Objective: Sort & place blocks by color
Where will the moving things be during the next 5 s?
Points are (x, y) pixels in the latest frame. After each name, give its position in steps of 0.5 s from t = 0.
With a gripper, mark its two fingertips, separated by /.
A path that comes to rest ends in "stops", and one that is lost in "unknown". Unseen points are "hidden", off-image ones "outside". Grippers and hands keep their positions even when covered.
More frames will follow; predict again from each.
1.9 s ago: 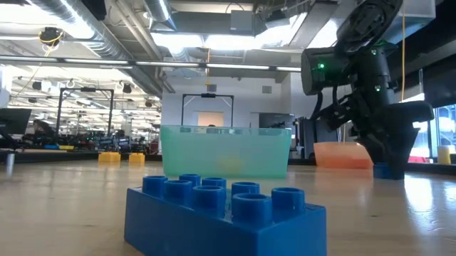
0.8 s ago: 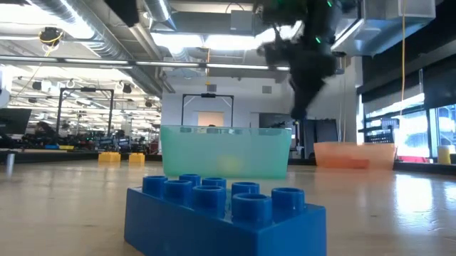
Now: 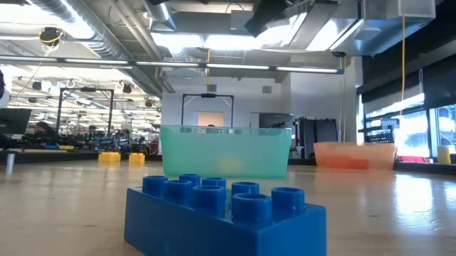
small blue block: (256, 28) (247, 17) (242, 13) (241, 12) (241, 12) (236, 17) (228, 26) hidden hidden hidden hidden
robot's left gripper: (209, 0)/outside outside (231, 10)/outside (239, 13)/(247, 0) (242, 8)/(245, 2) (240, 11)/(243, 5) (206, 24)/(209, 20) outside outside outside outside
robot's right gripper: (251, 32)/(251, 32) (244, 21)/(245, 21) (238, 16)/(240, 15) (237, 15)/(239, 14) (237, 14)/(239, 13) (236, 14)/(240, 13) (258, 5)/(261, 8) outside/(282, 2) outside/(279, 4) outside/(278, 3) outside/(278, 2)

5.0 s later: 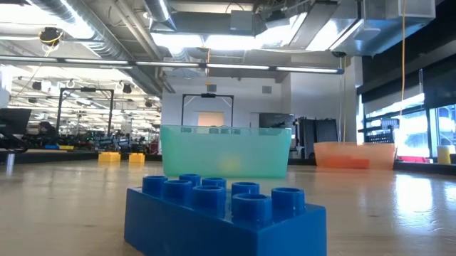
long blue block: (225, 220) (225, 220) (225, 220) (225, 220) (225, 220) (225, 220) (225, 220) (233, 219) (278, 216) (326, 204) (337, 201)
robot's left gripper: outside outside outside outside outside (20, 26)/(3, 15) (33, 36)/(21, 27) stops
robot's right gripper: outside/(278, 2) outside outside outside outside/(291, 71) (202, 67)/(255, 142) (202, 87)/(250, 158) (237, 228)/(272, 232) (295, 252)/(322, 247) (324, 186)/(359, 199) (305, 103)/(353, 139)

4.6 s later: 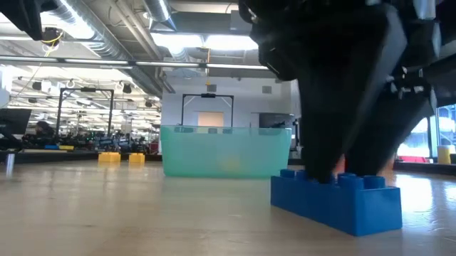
long blue block: (336, 201) (337, 200) (339, 200) (341, 199) (342, 197) (261, 112) hidden hidden hidden hidden hidden
robot's left gripper: (35, 36)/(22, 28) (36, 36)/(22, 28) (36, 36)/(22, 28) (36, 36)/(21, 28) (36, 36)/(22, 28) (61, 9)/outside outside outside outside outside outside
robot's right gripper: (321, 170)/(355, 185) (298, 114)/(350, 150) (308, 145)/(358, 173) (321, 213)/(370, 223) (334, 217)/(359, 221) (256, 111)/(278, 120) outside outside outside outside outside

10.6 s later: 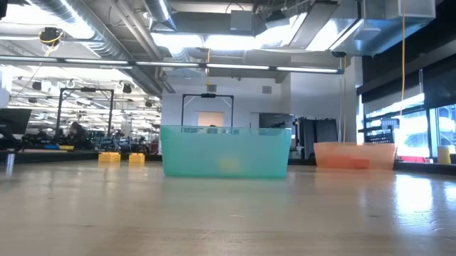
long blue block: hidden hidden hidden hidden hidden hidden (246, 1) hidden hidden hidden (92, 159)
robot's right gripper: outside outside outside outside outside (400, 57)/(403, 87) outside/(230, 10) outside outside outside outside

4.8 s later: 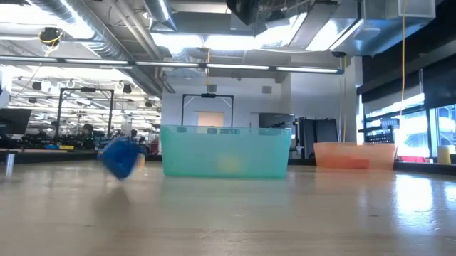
long blue block: (120, 158) (40, 160) (37, 160) (37, 160) (37, 160) (37, 160) (37, 160) (37, 160) (36, 159) (37, 159) hidden
robot's left gripper: outside outside (92, 10)/outside (81, 5)/outside (53, 44)/(36, 28) (38, 97)/(40, 95) (37, 131)/(38, 138) (36, 139)/(37, 149) (24, 163)/(20, 175) (29, 165)/(23, 171) outside
robot's right gripper: outside outside outside/(198, 5) outside outside outside outside outside outside outside outside

